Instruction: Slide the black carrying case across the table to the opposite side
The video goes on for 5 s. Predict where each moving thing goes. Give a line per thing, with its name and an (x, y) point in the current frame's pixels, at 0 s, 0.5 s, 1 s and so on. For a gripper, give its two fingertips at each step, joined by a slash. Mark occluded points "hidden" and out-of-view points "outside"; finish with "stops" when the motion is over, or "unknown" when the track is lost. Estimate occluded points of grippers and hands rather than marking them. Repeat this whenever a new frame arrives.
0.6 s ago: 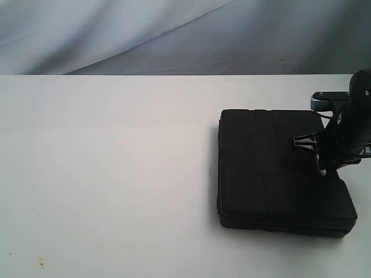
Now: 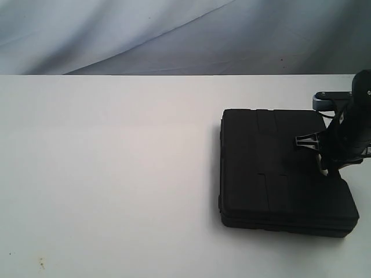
robot's right gripper: (324, 166)/(333, 167) (322, 162)/(336, 162) (334, 97)/(352, 99) outside outside outside outside outside stops

